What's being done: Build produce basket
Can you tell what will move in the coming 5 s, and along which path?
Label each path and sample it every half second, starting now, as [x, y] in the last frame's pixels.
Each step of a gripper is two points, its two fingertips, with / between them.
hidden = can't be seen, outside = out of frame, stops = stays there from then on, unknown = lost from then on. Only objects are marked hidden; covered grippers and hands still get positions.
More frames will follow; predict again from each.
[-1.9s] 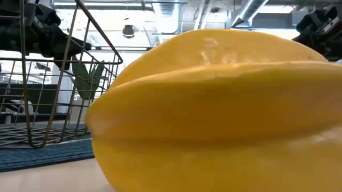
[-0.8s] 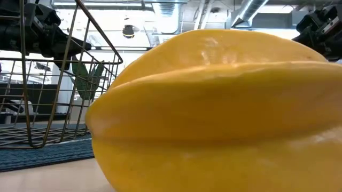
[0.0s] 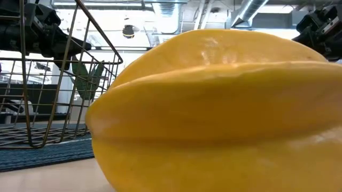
robot's left gripper: [91, 47]/[91, 47] [91, 47]/[91, 47] [91, 47]/[91, 47] [91, 47]/[91, 47] [93, 47]/[93, 47] [94, 48]/[94, 48] [94, 44]/[94, 44] [94, 38]/[94, 38] [93, 40]/[92, 35] [93, 27]/[93, 21] [99, 11]/[100, 6]
robot's right gripper: [272, 52]/[271, 54] [272, 52]/[271, 54] [272, 52]/[271, 54] [272, 52]/[271, 54] [268, 32]/[267, 34] [262, 46]/[263, 50] [238, 69]/[246, 74] [219, 73]/[226, 76] [245, 82]/[254, 82] [241, 93]/[251, 93] [247, 110]/[258, 110]

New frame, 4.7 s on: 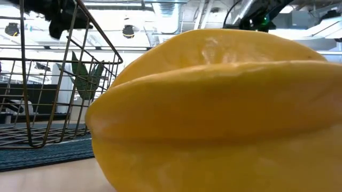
robot's left gripper: [94, 26]/[96, 21] [98, 10]/[100, 5] [97, 14]/[98, 10] [97, 14]/[98, 10] [96, 16]/[98, 12] [96, 18]/[97, 13] [96, 18]/[97, 13] [96, 17]/[98, 13] outside outside outside
robot's right gripper: [248, 100]/[258, 100] [245, 113]/[255, 114] [230, 107]/[240, 110] [227, 108]/[236, 111] [226, 122]/[231, 124] [224, 108]/[226, 108] [227, 108]/[227, 108] [205, 45]/[205, 45] outside outside outside

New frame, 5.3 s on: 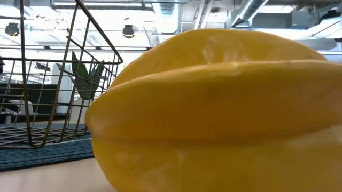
purple produce bunch: hidden hidden hidden hidden [164, 3] [115, 4] hidden [42, 43] [51, 65] [60, 65] [45, 88]
robot's left gripper: outside outside outside outside outside outside outside [4, 31]/[4, 31] [16, 76]/[15, 76] [59, 58]/[55, 49] [78, 48]/[76, 38]
robot's right gripper: outside outside outside outside outside outside outside/[254, 1] outside/[255, 1] outside/[255, 1] outside/[256, 1] outside/[252, 3]

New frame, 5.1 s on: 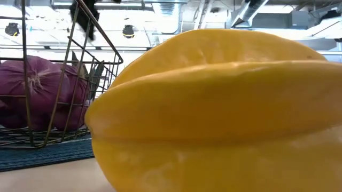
robot's left gripper: [93, 39]/[93, 31] [89, 11]/[90, 7] [80, 4]/outside [79, 4]/[78, 0] [79, 4]/outside [79, 4]/outside outside outside outside outside outside
robot's right gripper: [245, 4]/[250, 8] [218, 45]/[225, 51] [186, 85]/[198, 91] [191, 112]/[204, 115] [191, 130]/[205, 132] [192, 120]/[194, 120] [184, 7]/[185, 8] outside outside outside outside

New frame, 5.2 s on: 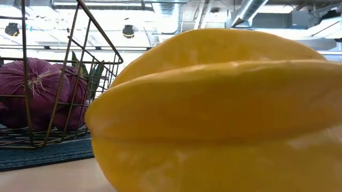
red chili pepper: hidden hidden [79, 10] [18, 21] [9, 36] hidden hidden hidden hidden hidden hidden
robot's left gripper: outside outside outside [40, 27]/[40, 27] outside [45, 76]/[42, 67] [116, 20]/[122, 15] [109, 10]/[114, 8] [100, 10]/[105, 8] stops
robot's right gripper: outside outside outside outside outside outside outside/[232, 0] [185, 38]/[188, 42] [171, 88]/[177, 92] [166, 109]/[173, 112] [167, 111]/[174, 113]

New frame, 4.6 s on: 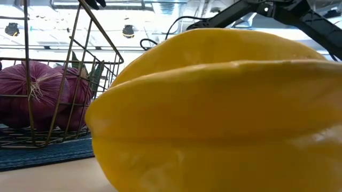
robot's left gripper: [98, 10]/[104, 7] [99, 10]/[104, 7] [99, 10]/[104, 7] [99, 10]/[104, 7] [98, 10]/[104, 7] [99, 10]/[104, 7] [99, 10]/[104, 7] [99, 10]/[104, 7] [112, 31]/[114, 28] [124, 55]/[125, 55] [127, 78]/[127, 80]
robot's right gripper: [166, 110]/[173, 112] [167, 111]/[174, 113] [167, 111]/[174, 113] [169, 111]/[175, 114] [168, 111]/[173, 114] [170, 104]/[180, 109] [171, 109]/[180, 114] [168, 101]/[177, 110] [175, 47]/[181, 60] [216, 14]/[223, 23] outside

